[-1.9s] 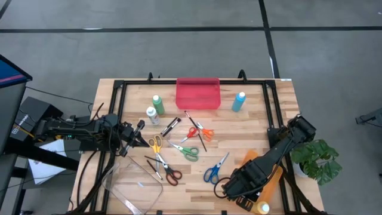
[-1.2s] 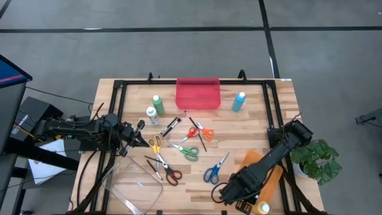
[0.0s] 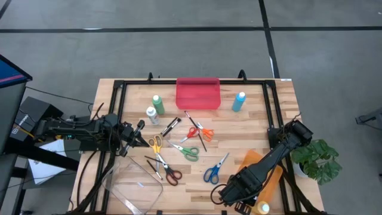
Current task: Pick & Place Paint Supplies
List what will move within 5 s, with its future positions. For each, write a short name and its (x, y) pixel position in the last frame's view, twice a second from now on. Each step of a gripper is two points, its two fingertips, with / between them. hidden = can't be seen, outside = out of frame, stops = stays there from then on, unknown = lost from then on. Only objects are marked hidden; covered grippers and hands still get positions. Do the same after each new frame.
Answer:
robot's left gripper: (149, 147)/(149, 147) (149, 147)/(149, 147) (149, 147)/(149, 147) (149, 147)/(149, 147) (149, 147)/(149, 147) (149, 146)/(149, 146) (149, 146)/(149, 146) (150, 142)/(150, 142) (112, 125)/(112, 125) (100, 122)/(100, 122) (154, 113)/(154, 113)
robot's right gripper: (253, 201)/(255, 196) (254, 202)/(256, 197) (253, 202)/(256, 196) (252, 204)/(256, 195) (251, 205)/(255, 194) (234, 169)/(238, 159) (210, 133)/(211, 121) (249, 118)/(245, 105) (269, 103)/(268, 97) (269, 102)/(268, 99) (267, 104)/(266, 101)

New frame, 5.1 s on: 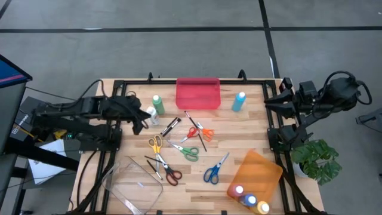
white paint bottle: (153, 116) (153, 116) (153, 116) (154, 116) (154, 116) (155, 117) (156, 117) (156, 118) (157, 119) (163, 120) (183, 124)
robot's left gripper: (151, 115)/(151, 115) (144, 120)/(148, 126) (145, 128)/(151, 136) (149, 117)/(155, 126) (149, 116)/(156, 125) (153, 114)/(159, 123) (156, 114)/(162, 123) (159, 114)/(164, 122) (161, 114)/(165, 121) (167, 115)/(171, 120) (189, 121)/(191, 128)
robot's right gripper: (266, 106)/(265, 102) (267, 108)/(265, 104) (266, 108)/(265, 105) (266, 109)/(265, 106) (265, 108)/(265, 105) (265, 108)/(265, 104) (265, 108)/(265, 104) (265, 108)/(265, 104) (265, 108)/(265, 104) (265, 105)/(264, 102) (252, 97)/(254, 92)

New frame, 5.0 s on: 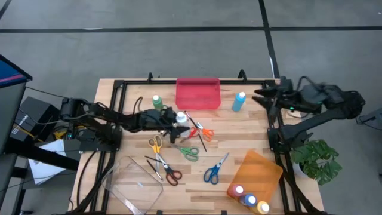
white paint bottle: (183, 124) (188, 126) (188, 127) (188, 127) (187, 128) (187, 128) (187, 127) (205, 129) (226, 132) (248, 135) (263, 166)
robot's left gripper: (189, 121)/(191, 128) (194, 124)/(195, 132) (193, 125)/(194, 133) (193, 125)/(194, 133) (193, 126)/(194, 134) (193, 125)/(194, 134) (193, 125)/(194, 134) (194, 126)/(193, 137) (179, 116)/(178, 129) (163, 102)/(164, 114) (162, 102)/(163, 114)
robot's right gripper: (252, 97)/(254, 92) (222, 121)/(224, 112) (196, 124)/(195, 114) (192, 120)/(190, 111) (191, 127)/(188, 119) (189, 125)/(187, 118) (189, 123)/(187, 118) (191, 122)/(190, 118) (218, 112)/(217, 107) (252, 129)/(254, 124) (269, 163)/(271, 159)

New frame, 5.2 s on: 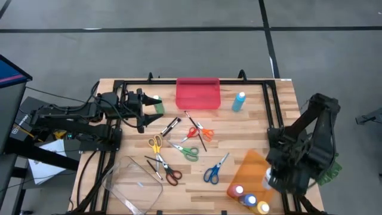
white paint bottle: (270, 178) (267, 183) (265, 188) (264, 191) stops
robot's left gripper: (162, 102)/(163, 114) (162, 99)/(164, 112) (161, 98)/(164, 110) (161, 97)/(164, 109) (161, 97)/(164, 109) (161, 97)/(164, 109) (161, 93)/(165, 103) (152, 85)/(159, 92) (151, 95)/(156, 102) (148, 105)/(154, 112) (150, 104)/(155, 112)
robot's right gripper: (271, 173)/(273, 169) (271, 185)/(274, 181) (268, 189)/(271, 185) (269, 188)/(273, 184) (269, 192)/(273, 187) (267, 195)/(273, 187) (268, 189)/(273, 181) (261, 173)/(266, 166) (260, 173)/(264, 166) (256, 170)/(261, 163) (256, 169)/(261, 162)

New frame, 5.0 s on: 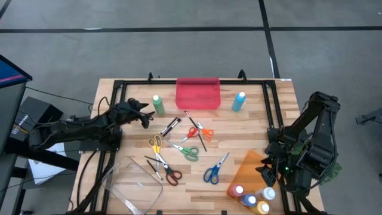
green paint bottle: (158, 105) (158, 105) (158, 105) (158, 105) (158, 105) (158, 105) (158, 105) (158, 105) (162, 111) (173, 120) (180, 124)
robot's left gripper: (150, 104)/(155, 112) (153, 105)/(158, 113) (150, 102)/(157, 111) (152, 102)/(159, 111) (152, 100)/(160, 108) (154, 99)/(162, 107) (159, 101)/(166, 109) (160, 102)/(165, 107) (165, 108)/(169, 113) (179, 118)/(181, 124) (185, 122)/(186, 129)
robot's right gripper: (256, 169)/(261, 162) (256, 168)/(261, 162) (255, 166)/(260, 160) (255, 165)/(261, 159) (255, 165)/(261, 159) (255, 165)/(261, 159) (255, 165)/(261, 159) (256, 165)/(261, 158) (255, 163)/(260, 156) (244, 144)/(249, 137) (216, 127)/(219, 118)

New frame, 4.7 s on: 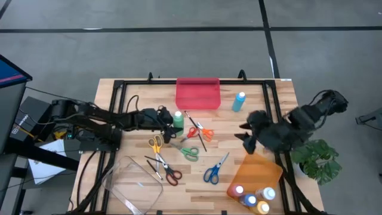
green paint bottle: (178, 124) (181, 125) (181, 130) (181, 130) (181, 130) (181, 130) (181, 130) (193, 127) (239, 138) (249, 169) (255, 177)
robot's left gripper: (182, 122)/(183, 128) (186, 125)/(186, 132) (185, 129)/(185, 137) (185, 129)/(185, 137) (185, 129)/(185, 137) (185, 129)/(185, 137) (185, 129)/(185, 137) (183, 131)/(182, 142) (176, 118)/(175, 131) (173, 112)/(173, 124) (173, 110)/(173, 122)
robot's right gripper: (235, 135)/(240, 127) (204, 125)/(206, 116) (182, 125)/(182, 115) (181, 127)/(181, 118) (181, 125)/(181, 117) (182, 124)/(182, 118) (182, 124)/(182, 119) (196, 120)/(197, 115) (243, 133)/(245, 128) (251, 163)/(254, 159) (258, 173)/(261, 169)

